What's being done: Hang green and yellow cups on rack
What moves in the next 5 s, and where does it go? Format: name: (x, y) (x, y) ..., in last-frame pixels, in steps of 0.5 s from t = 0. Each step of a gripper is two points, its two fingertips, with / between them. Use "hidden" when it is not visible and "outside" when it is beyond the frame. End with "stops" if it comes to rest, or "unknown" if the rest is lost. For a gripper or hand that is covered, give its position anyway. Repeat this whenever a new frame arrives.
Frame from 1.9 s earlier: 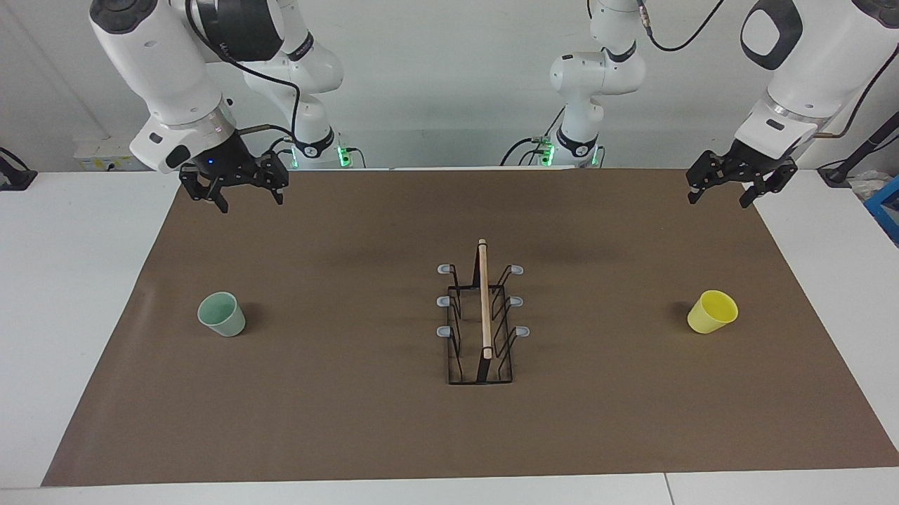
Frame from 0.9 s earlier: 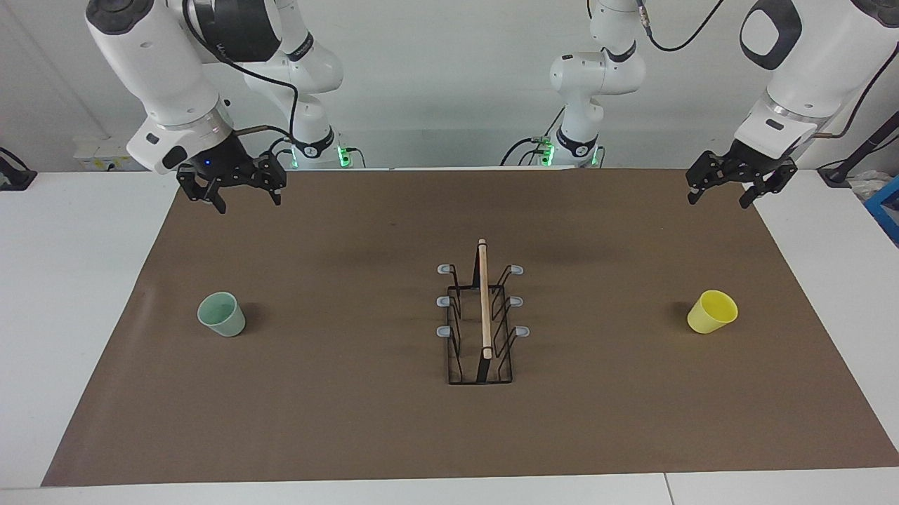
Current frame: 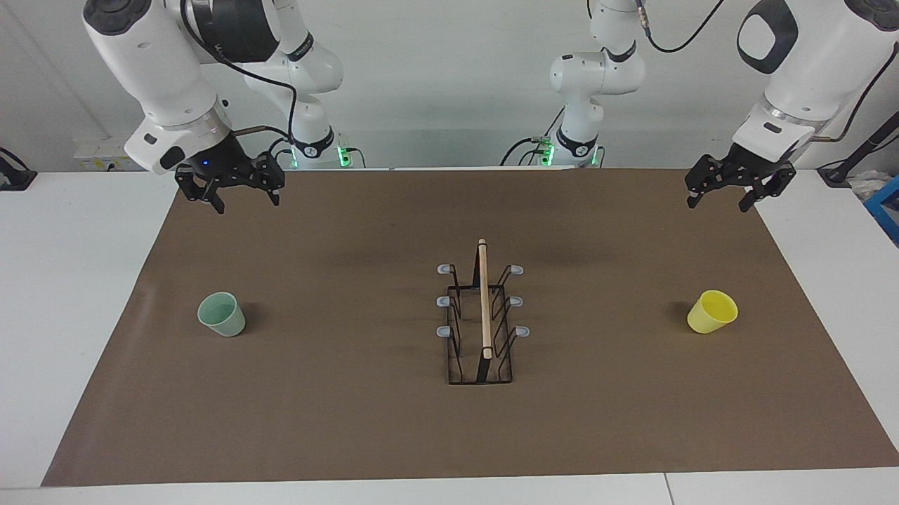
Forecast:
robot's left gripper: (694, 204)/(742, 207) (697, 220)/(745, 221) (692, 251)/(737, 250) (716, 294)/(754, 284) (740, 330)/(754, 303) (768, 337)/(757, 303) (763, 324)/(735, 292) (737, 321)/(704, 292) (727, 334)/(692, 307) (722, 338)/(687, 312) (715, 347)/(690, 327)
robot's right gripper: (224, 209)/(275, 202) (224, 209)/(275, 202) (213, 213)/(265, 205) (170, 219)/(223, 203) (166, 231)/(210, 209) (181, 251)/(207, 221) (211, 301)/(221, 267) (243, 324)/(245, 291) (249, 332)/(250, 299) (240, 336)/(239, 304) (221, 341)/(218, 310)

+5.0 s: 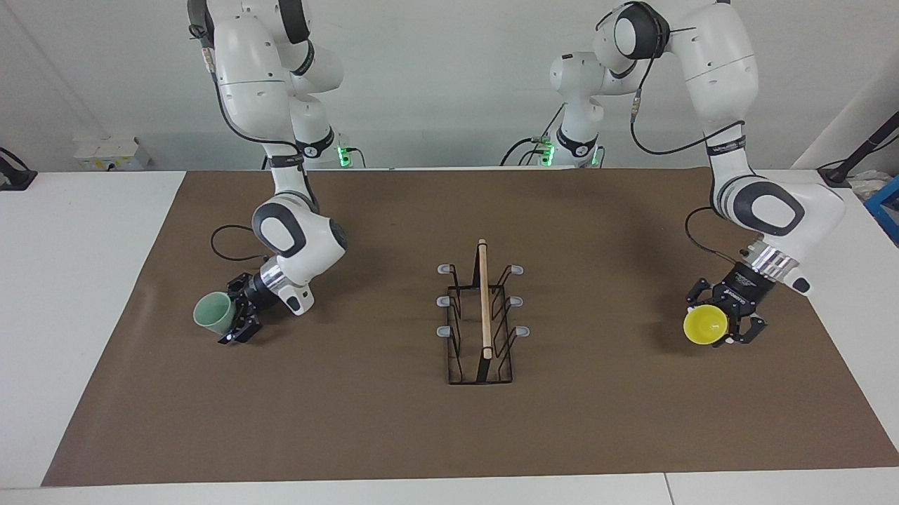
green cup: (216, 313) (215, 314) (216, 313) (220, 301) (259, 272) (299, 251) (346, 235) (383, 226) (394, 218) (408, 225) (434, 234)
yellow cup: (707, 323) (716, 310) (658, 279) (585, 266) (554, 264) (541, 266) (529, 267) (519, 269) (509, 282) stops
robot's left gripper: (717, 347)/(692, 327) (728, 338)/(708, 317) (655, 301)/(662, 283) (568, 283)/(589, 278) (539, 277)/(564, 278) (522, 282)/(548, 283) (512, 279)/(538, 281) (507, 277)/(535, 278) (518, 271)/(558, 266) (573, 263)/(618, 259) (644, 231)/(689, 231)
robot's right gripper: (221, 342)/(218, 310) (218, 339)/(215, 317) (219, 341)/(216, 319) (223, 329)/(227, 307) (256, 297)/(271, 277) (294, 269)/(316, 250) (350, 258)/(372, 236) (393, 255)/(415, 230) (400, 240)/(419, 215) (412, 233)/(431, 207) (441, 248)/(458, 224)

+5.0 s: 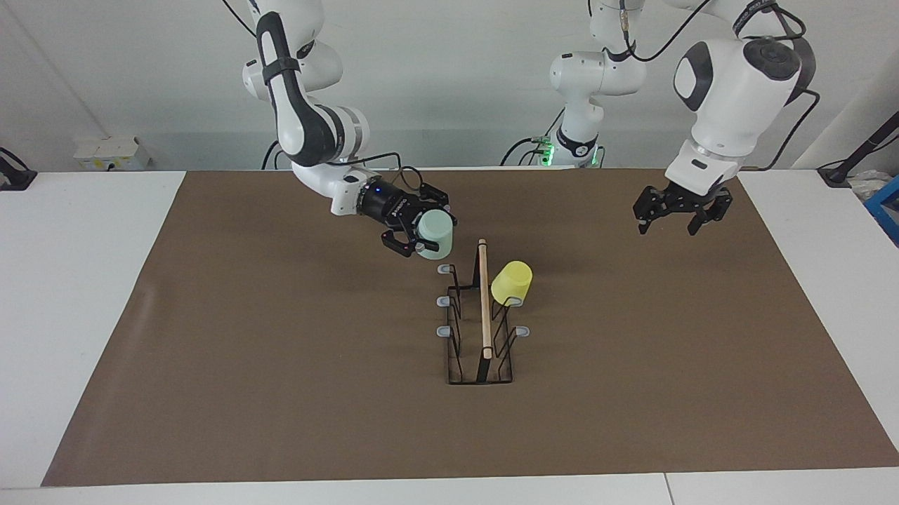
green cup: (435, 234) (440, 247) (452, 261) (452, 272) (449, 276) (448, 279) stops
robot's left gripper: (646, 229)/(692, 229) (683, 201)/(732, 204) (686, 197)/(734, 199) (682, 197)/(730, 199) stops
robot's right gripper: (442, 249)/(459, 224) (446, 261)/(463, 238) (460, 275)/(475, 252) (461, 285)/(475, 262) (454, 289)/(473, 259) (450, 292)/(472, 260) (434, 301)/(459, 271) (411, 288)/(437, 263) (368, 292)/(388, 273) (309, 282)/(324, 252) (294, 238)/(314, 203)

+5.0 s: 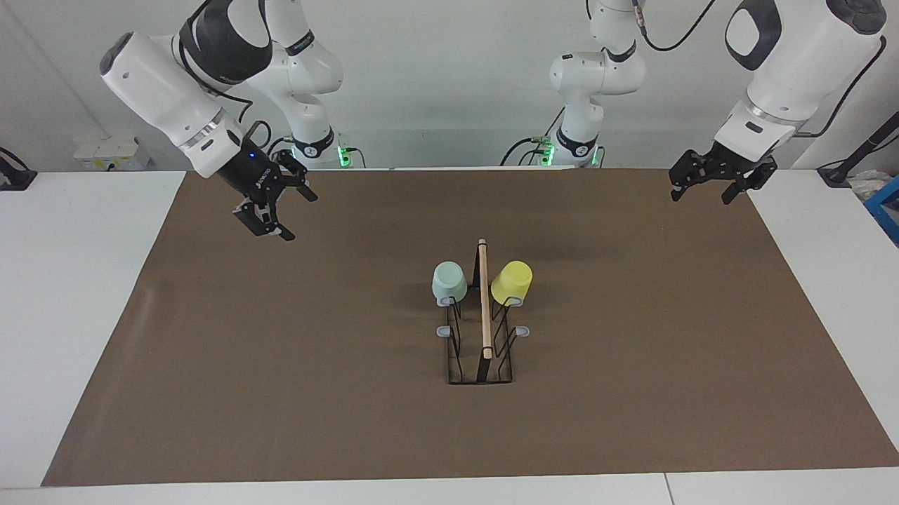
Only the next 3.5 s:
robot's right gripper: (293, 238)/(314, 202) (276, 233)/(302, 198) (245, 222)/(286, 196) (241, 217)/(286, 197) (228, 215)/(275, 200) (241, 206)/(290, 199) (243, 215)/(285, 210) (241, 216)/(289, 210)

